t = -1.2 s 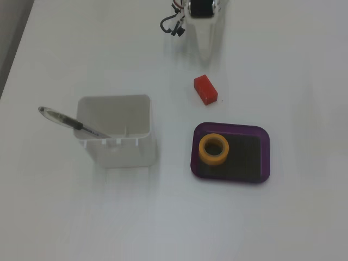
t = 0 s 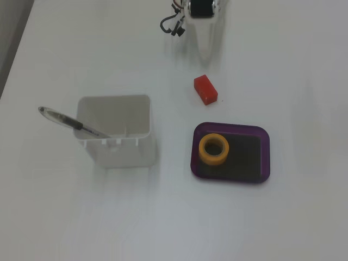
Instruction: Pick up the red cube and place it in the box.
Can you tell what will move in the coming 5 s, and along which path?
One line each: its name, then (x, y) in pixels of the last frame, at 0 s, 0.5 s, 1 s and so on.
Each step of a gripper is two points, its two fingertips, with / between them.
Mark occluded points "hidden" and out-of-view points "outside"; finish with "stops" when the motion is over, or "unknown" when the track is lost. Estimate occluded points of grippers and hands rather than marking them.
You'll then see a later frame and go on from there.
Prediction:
red block: (206, 90) (206, 90) (206, 90) (206, 90) (206, 90) (206, 90) (231, 83) (273, 72) (271, 120) (268, 137) (258, 142)
gripper: (205, 52)/(205, 52) (217, 43)/(216, 43) (235, 65)/(223, 77) (210, 71)/(194, 81) (218, 78)/(203, 89) (214, 81)/(200, 92) (219, 82)/(217, 85) (273, 77)/(274, 80) (273, 121)/(274, 124) (265, 136)/(265, 139) (256, 138)/(256, 142)

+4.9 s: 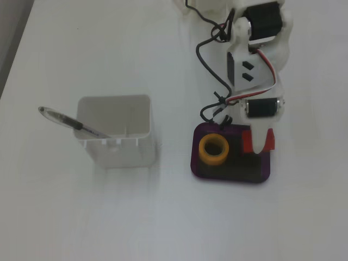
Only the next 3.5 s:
red block: (258, 141) (254, 146) (251, 150) (247, 155) stops
gripper: (259, 137)/(259, 141) (252, 140)/(252, 146) (264, 113)/(267, 125) outside (211, 23)/(208, 25) (205, 47)/(203, 53) (204, 47)/(204, 47) (204, 47)/(204, 47)

